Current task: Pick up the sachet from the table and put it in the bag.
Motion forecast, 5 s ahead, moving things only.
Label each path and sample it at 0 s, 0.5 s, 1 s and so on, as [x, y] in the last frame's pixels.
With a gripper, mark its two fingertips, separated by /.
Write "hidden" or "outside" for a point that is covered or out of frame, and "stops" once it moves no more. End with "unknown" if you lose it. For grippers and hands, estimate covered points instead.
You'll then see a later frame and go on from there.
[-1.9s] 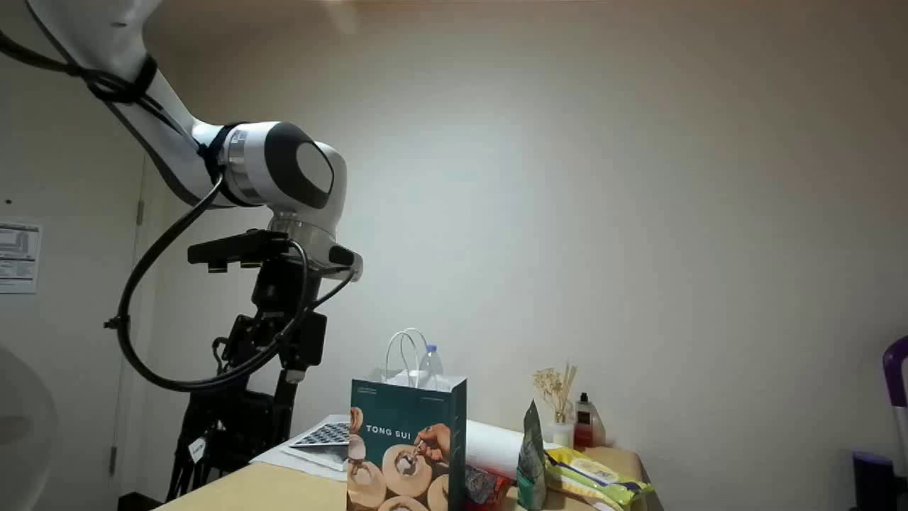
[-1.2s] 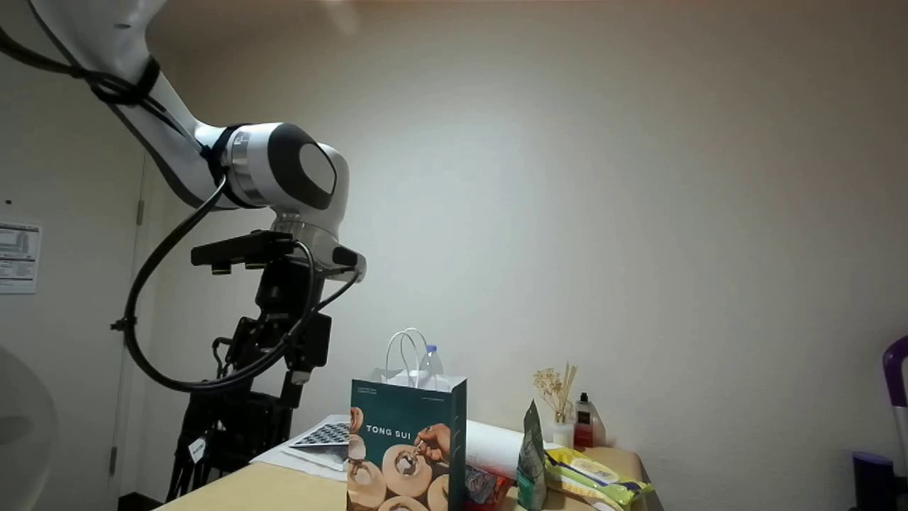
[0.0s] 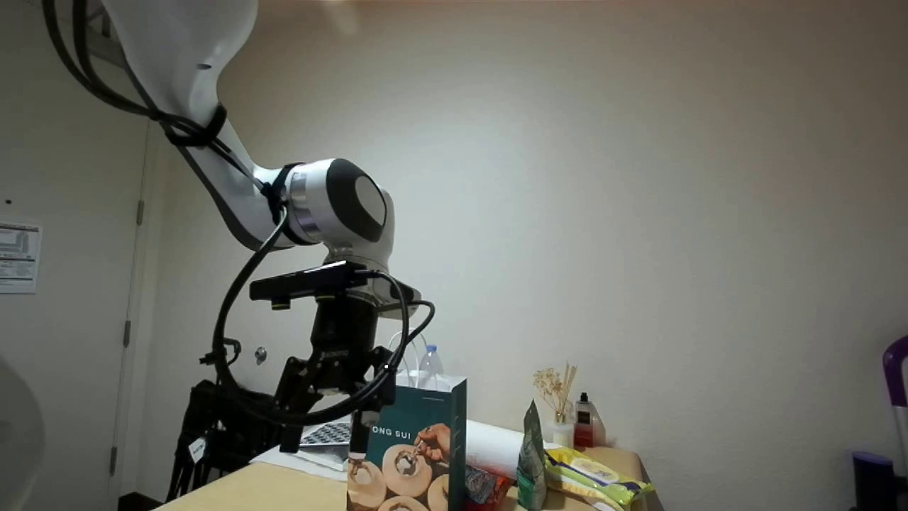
gripper: [355, 452]/[292, 453] [409, 493]/[343, 493] [426, 487]/[369, 485] [455, 477]/[408, 467] [436, 494]/[401, 481] [421, 507]/[384, 501] outside/[395, 508] outside/[398, 509] outside outside outside

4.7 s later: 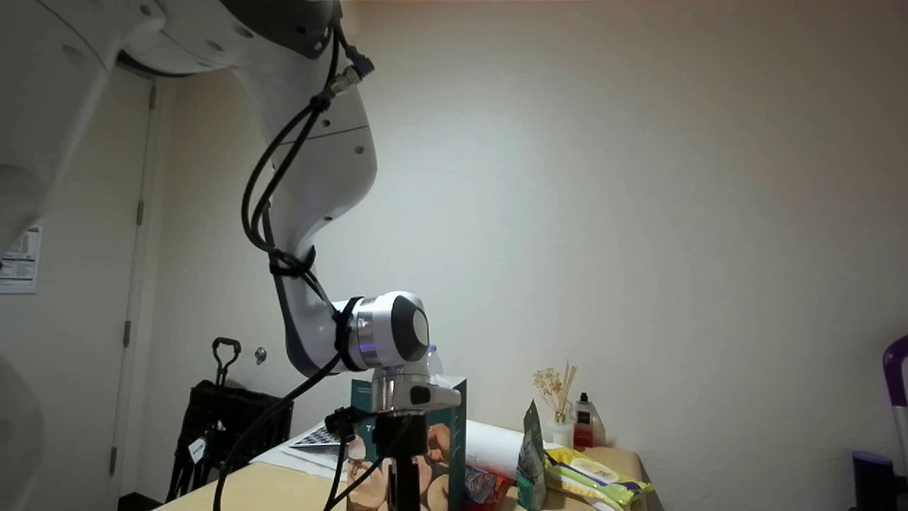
gripper: outside outside outside outside outside outside outside outside outside [423, 453]/[423, 453] [423, 432]/[423, 432]

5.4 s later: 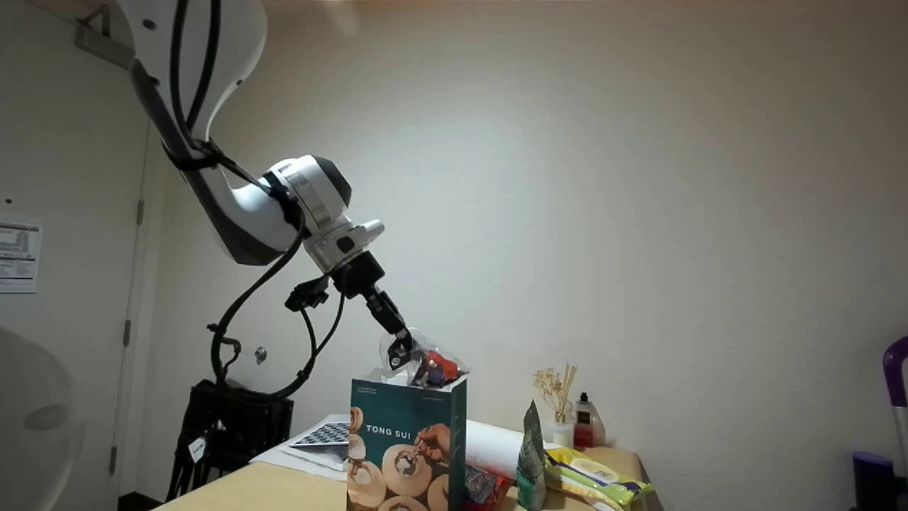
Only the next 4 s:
clear sachet with red contents: [423, 361] [420, 323] [418, 321] [420, 329] [421, 337] [421, 342] hidden hidden hidden
gripper: [414, 348]/[414, 348] [411, 308]/[411, 308] [412, 306]/[412, 306] [419, 304]/[418, 304] [416, 313]/[416, 313] [416, 328]/[416, 328] [421, 328]/[414, 327] [419, 300]/[407, 298] [408, 262]/[398, 259]

